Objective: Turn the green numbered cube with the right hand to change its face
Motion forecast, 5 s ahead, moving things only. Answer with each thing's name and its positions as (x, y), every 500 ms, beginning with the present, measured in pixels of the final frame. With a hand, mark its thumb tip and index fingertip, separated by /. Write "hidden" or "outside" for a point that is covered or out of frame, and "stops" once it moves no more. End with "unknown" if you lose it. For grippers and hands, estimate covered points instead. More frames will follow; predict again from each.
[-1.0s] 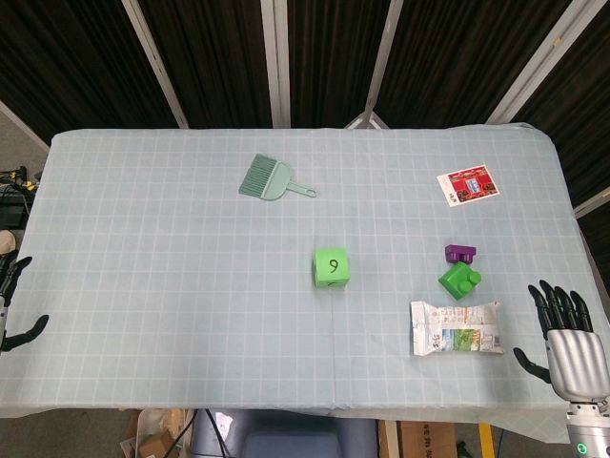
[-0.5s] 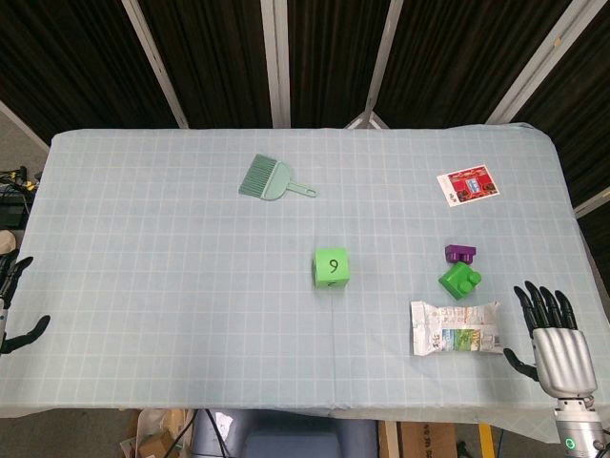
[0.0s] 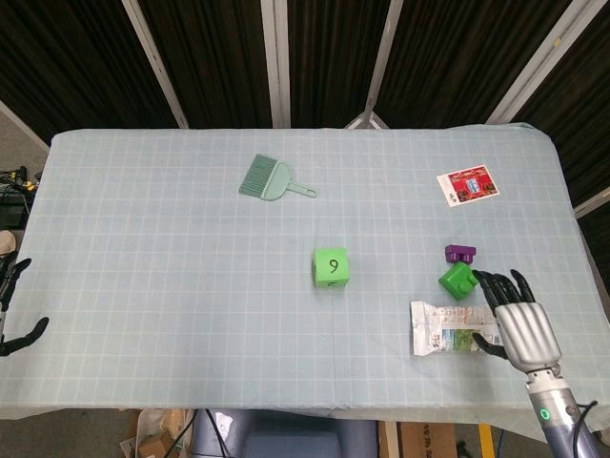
green numbered cube: (332, 267) (332, 267) (332, 267) (332, 267) (331, 267) (329, 267) (330, 266) (322, 263) (320, 264) (310, 275) (308, 282)
left robot hand: (47, 319)/(30, 260) (44, 318)/(26, 259) (41, 315)/(22, 256) (39, 312)/(21, 254) (38, 312)/(21, 254) (35, 311)/(16, 254) stops
right robot hand: (475, 335)/(475, 272) (451, 289)/(438, 251) (418, 278)/(405, 246) (392, 279)/(380, 245) (376, 281)/(364, 249) (359, 288)/(346, 256) (356, 280)/(344, 246) (345, 277)/(334, 243) (338, 274)/(326, 240) (309, 276)/(300, 253) (306, 294)/(287, 264)

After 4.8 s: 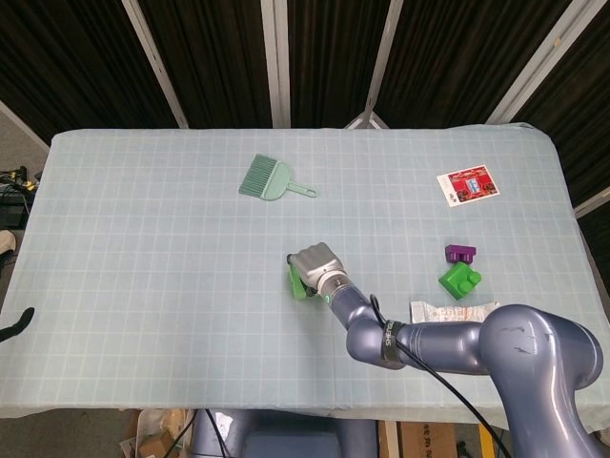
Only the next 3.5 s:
green numbered cube: (307, 279) (309, 288) (318, 295) (328, 301) hidden (328, 302) stops
right robot hand: (306, 287)/(289, 258) (305, 303)/(285, 275) (318, 312)/(300, 285) (323, 327)/(304, 302) (319, 325)/(297, 296) (316, 300)/(296, 267) (421, 319)/(415, 271) (504, 335)/(509, 274)

